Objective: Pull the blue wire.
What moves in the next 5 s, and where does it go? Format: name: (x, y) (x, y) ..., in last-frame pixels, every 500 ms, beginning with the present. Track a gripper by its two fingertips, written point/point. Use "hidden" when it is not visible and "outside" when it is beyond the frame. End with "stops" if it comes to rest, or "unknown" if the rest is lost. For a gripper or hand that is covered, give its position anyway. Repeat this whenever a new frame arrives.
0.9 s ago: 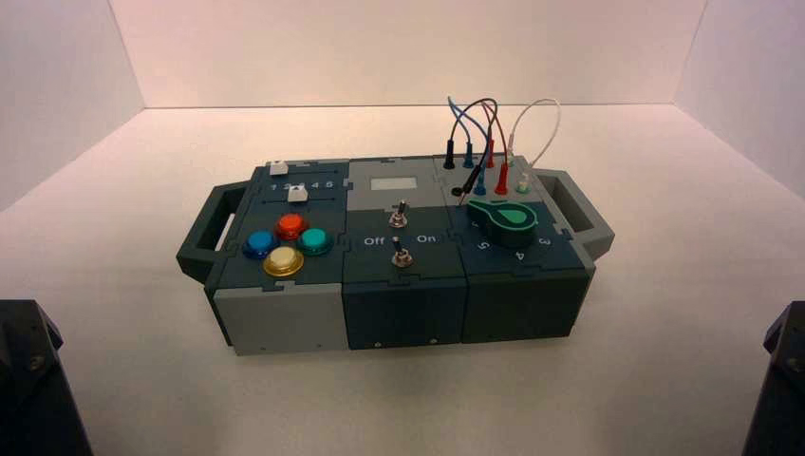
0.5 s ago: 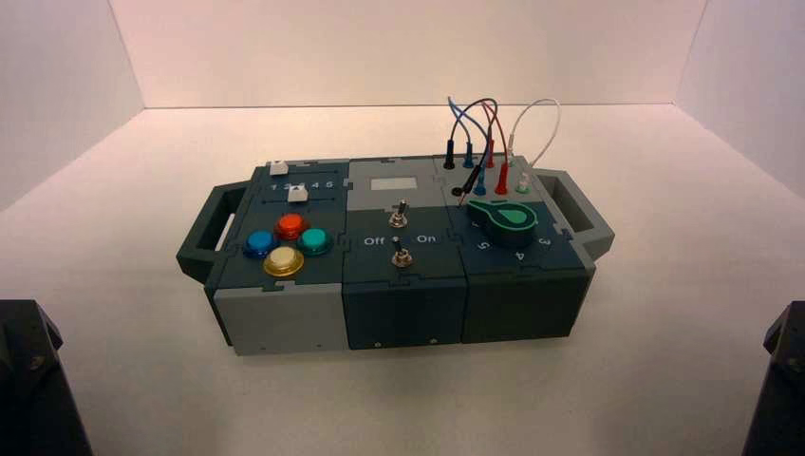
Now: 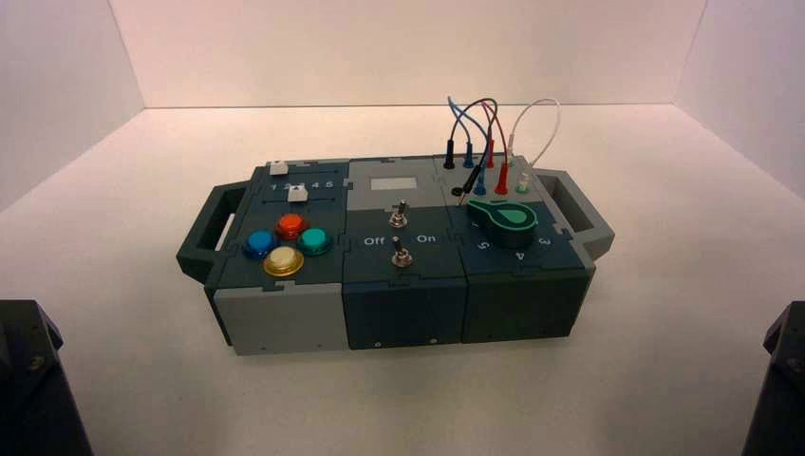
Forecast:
blue wire: (472, 144) (472, 144) (472, 144) (472, 144) (472, 144) (472, 144) (472, 144) (471, 143) (467, 136) (457, 115) (459, 131)
black wire: (472, 146) (472, 146) (472, 146) (472, 146) (472, 146) (470, 144) (467, 141) (466, 138) (464, 132) (460, 116) (459, 127)
robot's left gripper: outside (281, 37)/(281, 37) (289, 57)/(289, 57) (299, 79)/(299, 79) (300, 87)/(300, 87) stops
robot's right gripper: outside (579, 14)/(597, 13) (530, 57)/(589, 57) (508, 137)/(564, 138) (486, 164)/(541, 162) (471, 173)/(525, 170) (461, 161)/(514, 158) (466, 169)/(509, 166) (484, 164)/(492, 163) (470, 116)/(478, 116) (445, 129)/(485, 128)

